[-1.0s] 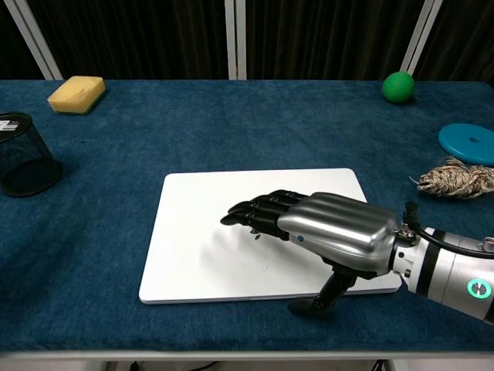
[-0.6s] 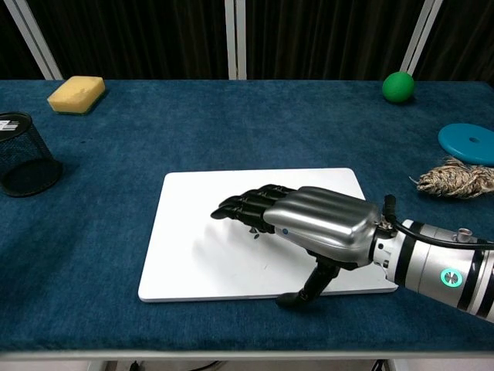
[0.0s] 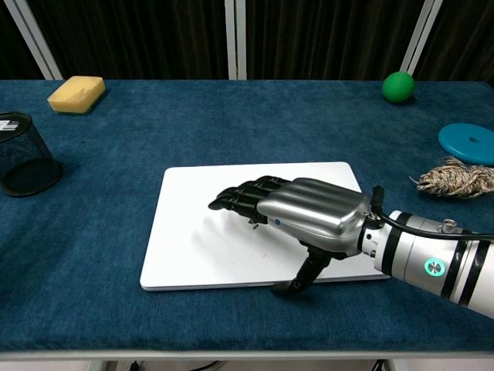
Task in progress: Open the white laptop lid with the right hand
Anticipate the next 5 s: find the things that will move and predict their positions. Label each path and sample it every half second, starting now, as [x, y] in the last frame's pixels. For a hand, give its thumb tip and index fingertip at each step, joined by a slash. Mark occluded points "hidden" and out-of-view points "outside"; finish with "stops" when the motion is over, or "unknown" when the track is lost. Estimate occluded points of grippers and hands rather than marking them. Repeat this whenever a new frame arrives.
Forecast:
white laptop: [261, 226] [257, 214] [252, 201] [249, 196] [248, 195] [247, 193] [246, 189] [247, 180] [249, 159] [252, 124] [252, 124]
right robot hand: [273, 289]/[209, 206] [268, 265]/[205, 186] [256, 239]/[194, 163] [249, 227]/[187, 151] [247, 226]/[185, 151] [245, 222]/[186, 151] [245, 207]/[189, 140] [257, 175]/[203, 102] [290, 113]/[237, 35] [325, 53]/[282, 0] [332, 29]/[301, 0]
left robot hand: outside outside [19, 311]/[52, 230] [62, 322]/[111, 246] [99, 312]/[145, 244] [121, 300]/[164, 243] [125, 291]/[169, 243] [126, 284]/[170, 246] [124, 285]/[169, 247] [119, 288]/[167, 247] [109, 294]/[160, 246]

